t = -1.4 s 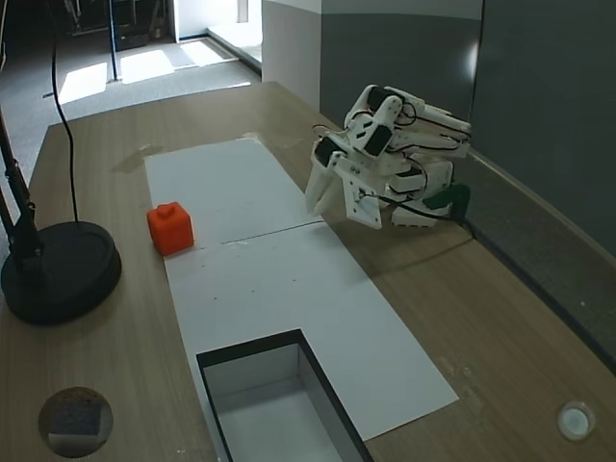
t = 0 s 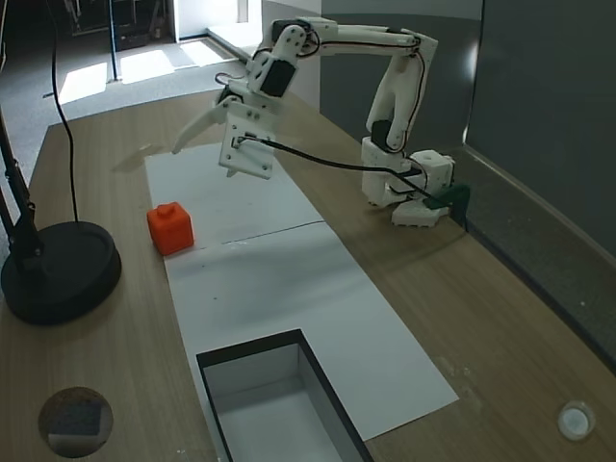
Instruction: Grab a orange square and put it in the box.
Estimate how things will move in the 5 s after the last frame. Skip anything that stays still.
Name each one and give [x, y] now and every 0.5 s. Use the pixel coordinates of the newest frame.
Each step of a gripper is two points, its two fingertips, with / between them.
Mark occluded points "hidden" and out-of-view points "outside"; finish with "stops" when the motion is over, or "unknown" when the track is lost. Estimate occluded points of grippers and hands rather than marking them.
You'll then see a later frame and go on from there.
orange cube block: [170, 229] [170, 229] [170, 229] [170, 229] [170, 229] [170, 220] [168, 177] [238, 176] [335, 283] [325, 329] [295, 324]
white robot gripper: [174, 152]/[229, 175] [132, 205]/[188, 209] [125, 204]/[183, 208] [135, 189]/[195, 191] [142, 208]/[197, 210] [142, 224]/[193, 225] [147, 182]/[194, 190] [230, 188]/[259, 190] [341, 307]/[348, 288] [331, 355]/[339, 331] [297, 350]/[312, 328]

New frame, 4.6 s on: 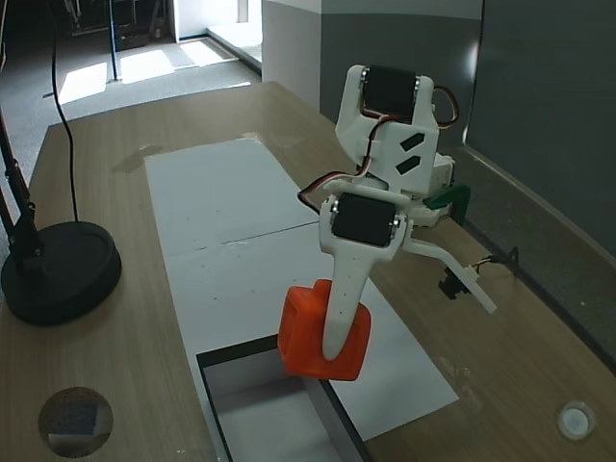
orange cube block: [323, 332] [288, 322] [303, 328] [295, 433] stops
white robot gripper: [329, 358]/[338, 334] [289, 347]/[305, 326] [303, 353]/[317, 331] [274, 343]/[299, 324] [304, 198]/[319, 192] [334, 54]/[338, 60] [351, 41]/[352, 50] [335, 45]/[334, 52] [289, 111]/[288, 117] [284, 186]/[288, 191] [304, 209]/[311, 211]

